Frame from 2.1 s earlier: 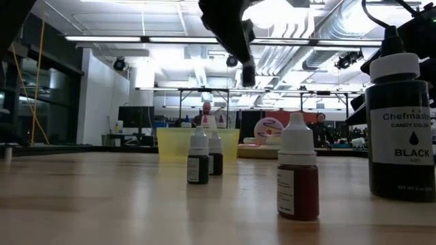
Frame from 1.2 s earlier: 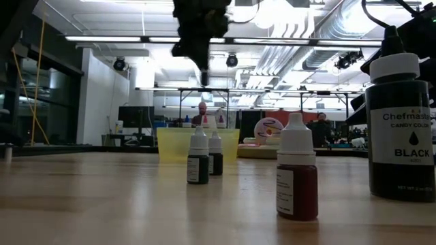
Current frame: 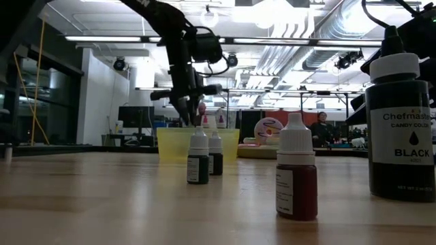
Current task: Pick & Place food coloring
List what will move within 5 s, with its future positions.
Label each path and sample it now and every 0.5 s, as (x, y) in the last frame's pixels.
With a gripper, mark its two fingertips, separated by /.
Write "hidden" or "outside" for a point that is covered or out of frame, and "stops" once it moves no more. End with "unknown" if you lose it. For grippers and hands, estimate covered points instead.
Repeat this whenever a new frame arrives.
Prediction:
black robot gripper: (188, 125)/(194, 124) (193, 135)/(200, 134) (195, 138)/(201, 137) (192, 142)/(205, 141) (189, 142)/(208, 142) (196, 132)/(209, 132) (202, 104)/(209, 103) (202, 86)/(207, 85) (200, 78)/(204, 77) (197, 99)/(201, 98) (202, 122)/(207, 120)

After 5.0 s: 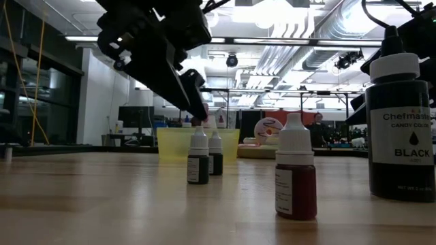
small dark food coloring bottle: (215, 154) (215, 154) (215, 154) (215, 154) (215, 154) (217, 154) (221, 142) (223, 99) (212, 70) (195, 59) hidden
black robot gripper: (203, 121)/(207, 119) (195, 139)/(213, 136) (202, 141)/(218, 139) (209, 144)/(223, 141) (214, 149)/(226, 147) (215, 152)/(223, 149) (217, 142)/(224, 139) (221, 100)/(227, 98) (211, 69)/(217, 68) (192, 58)/(198, 56) (188, 79)/(194, 77)

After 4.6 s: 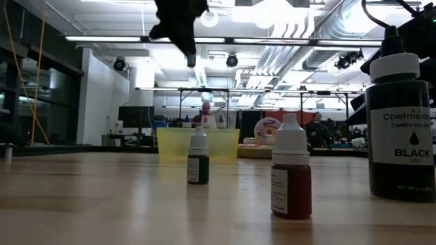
black robot gripper: (189, 56)/(195, 54) (187, 85)/(194, 83) (186, 114)/(193, 113) (185, 138)/(192, 137) (185, 140)/(192, 139) (185, 142)/(191, 141) (184, 142)/(193, 141) (182, 142)/(195, 141) (184, 130)/(196, 130) (188, 99)/(196, 99) (182, 61)/(186, 58)

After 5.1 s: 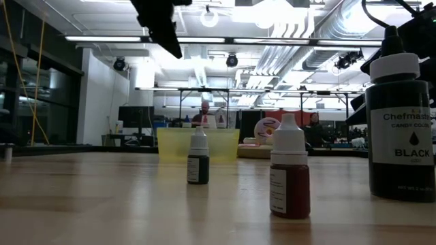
black robot gripper: (178, 59)/(182, 56) (192, 67)/(197, 63) (150, 86)/(205, 99) (164, 131)/(212, 135) (172, 155)/(215, 155) (183, 156)/(214, 157) (190, 154)/(214, 156) (191, 153)/(214, 156) (192, 155)/(214, 158) (194, 152)/(215, 155) (194, 151)/(210, 154)

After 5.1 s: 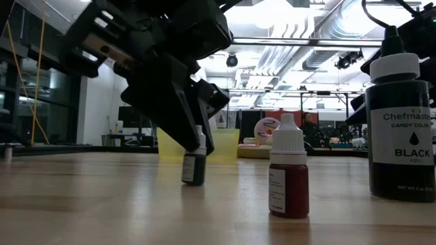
small green food coloring bottle: (195, 157) (189, 117) (183, 78) (176, 39) (198, 88) (221, 130) hidden hidden hidden hidden hidden
black robot gripper: (193, 151)/(208, 154) (187, 113)/(200, 114) (181, 74)/(191, 73) (174, 36)/(182, 33) (196, 87)/(203, 84) (218, 129)/(225, 126) (212, 133)/(220, 131) (207, 138)/(218, 136) (204, 144)/(220, 142) stops

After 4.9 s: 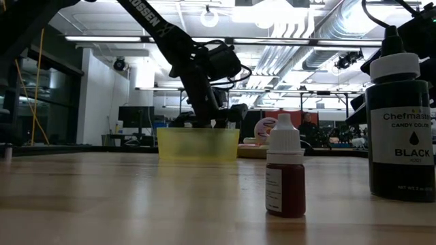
black robot gripper: (204, 146)/(221, 144) (206, 144)/(222, 142) (208, 142)/(224, 140) (210, 143)/(223, 141) (214, 138)/(223, 136) (211, 137)/(225, 135) outside outside outside outside outside

